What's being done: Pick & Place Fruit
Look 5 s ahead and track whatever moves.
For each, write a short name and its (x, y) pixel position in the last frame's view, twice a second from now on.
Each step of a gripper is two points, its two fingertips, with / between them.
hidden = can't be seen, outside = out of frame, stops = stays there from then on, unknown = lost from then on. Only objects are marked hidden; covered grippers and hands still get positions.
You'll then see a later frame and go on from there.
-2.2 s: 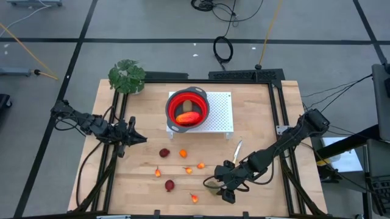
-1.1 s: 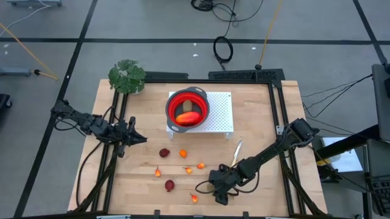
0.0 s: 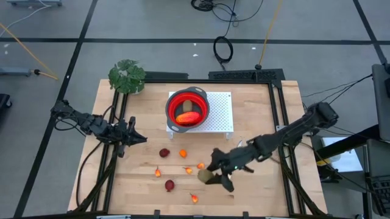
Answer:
brown potato: (206, 176) (204, 150) (202, 131) (200, 124) (200, 123) (200, 123) (206, 130) (223, 131) (240, 133) (258, 135) (249, 126)
robot's left gripper: (147, 140)/(147, 141) (147, 139)/(146, 140) (147, 131)/(147, 131) (147, 127)/(147, 127) (147, 127)/(147, 127) (147, 127)/(147, 127) (147, 124)/(147, 125) stops
robot's right gripper: (205, 183)/(203, 175) (203, 156)/(201, 145) (199, 135)/(199, 124) (198, 125)/(198, 116) (198, 125)/(198, 116) (198, 126)/(199, 116) (204, 135)/(202, 123) (235, 141)/(226, 129) (263, 143)/(252, 133) (263, 141)/(252, 131) (255, 114)/(245, 100)

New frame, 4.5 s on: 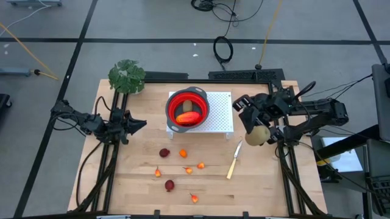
brown potato: (258, 135) (249, 126) (241, 116) (232, 107) (202, 106) (204, 93) (205, 89) (204, 93) (203, 98) (202, 102) (201, 101)
robot's left gripper: (147, 122)/(147, 123) (147, 122)/(147, 123) (147, 122)/(147, 123) (147, 122)/(147, 123) (147, 118)/(147, 118) (151, 111)/(150, 116) (159, 100)/(161, 109) (182, 95)/(188, 106) (197, 92)/(203, 103) (202, 95)/(206, 106) (203, 99)/(206, 106)
robot's right gripper: (263, 141)/(252, 131) (255, 114)/(245, 100) (258, 101)/(247, 88) (232, 113)/(224, 100) (198, 111)/(198, 100) (200, 96)/(204, 86) (202, 92)/(206, 83) (201, 95)/(205, 86) (202, 100)/(205, 91) (201, 106)/(203, 97) (200, 107)/(204, 97)

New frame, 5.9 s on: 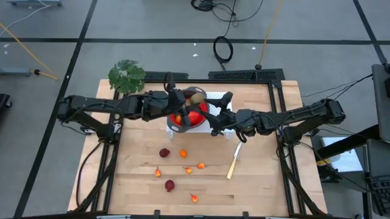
brown potato: (198, 100) (188, 100) (179, 101) (182, 104) (185, 107) (188, 109) (185, 107) (182, 104) (181, 105) (181, 107) (179, 109)
robot's left gripper: (196, 95)/(199, 102) (186, 90)/(191, 96) (180, 96)/(184, 99) (181, 109)/(184, 109) (184, 111)/(185, 110) (188, 106)/(191, 106) (183, 94)/(187, 98) (182, 97)/(185, 104) (180, 100)/(183, 107) (180, 104)/(182, 111) (180, 105)/(183, 112)
robot's right gripper: (201, 110)/(205, 99) (206, 105)/(211, 96) (209, 106)/(210, 104) (219, 116)/(219, 115) (228, 121)/(228, 121) (234, 120)/(234, 120) stops

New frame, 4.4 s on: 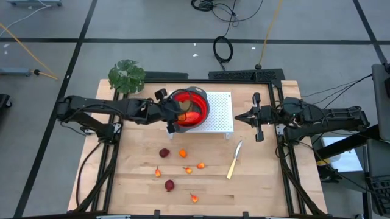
robot's left gripper: (180, 103)/(182, 111) (181, 105)/(183, 112) (179, 101)/(183, 111) (181, 95)/(185, 107) (165, 124)/(167, 130) (157, 143)/(157, 144) (156, 159)/(156, 159) (154, 150)/(154, 151) (157, 145)/(159, 153) (163, 147)/(165, 159) (164, 145)/(166, 157)

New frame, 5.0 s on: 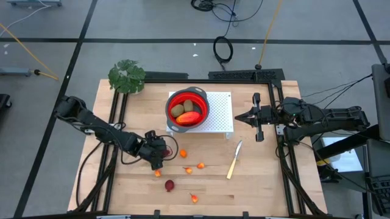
dark red onion: (165, 153) (165, 153) (165, 153) (166, 153) (165, 152) (164, 146) (159, 129) (153, 109) (153, 102) (156, 105) (174, 106)
robot's left gripper: (164, 145)/(166, 157) (165, 147)/(167, 158) (165, 147)/(167, 158) (166, 149)/(167, 159) (167, 151)/(168, 158) (169, 145)/(170, 151) (166, 131)/(163, 137) (156, 102)/(152, 103) (156, 97)/(150, 94) (160, 100)/(158, 105) (180, 104)/(183, 112)

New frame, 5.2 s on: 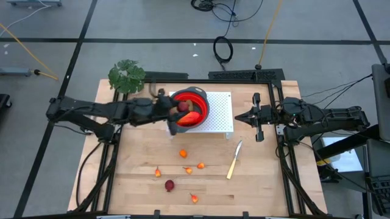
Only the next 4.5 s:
dark red onion: (183, 106) (193, 102) (190, 99) (192, 102) (194, 104) (196, 106) stops
robot's left gripper: (188, 102)/(191, 110) (195, 99)/(198, 107) (192, 99)/(194, 106) (193, 101)/(195, 108) (193, 101)/(196, 108) (192, 99)/(196, 109) (189, 95)/(193, 107) (183, 115)/(184, 129) (171, 139)/(170, 154) (170, 146)/(175, 158)

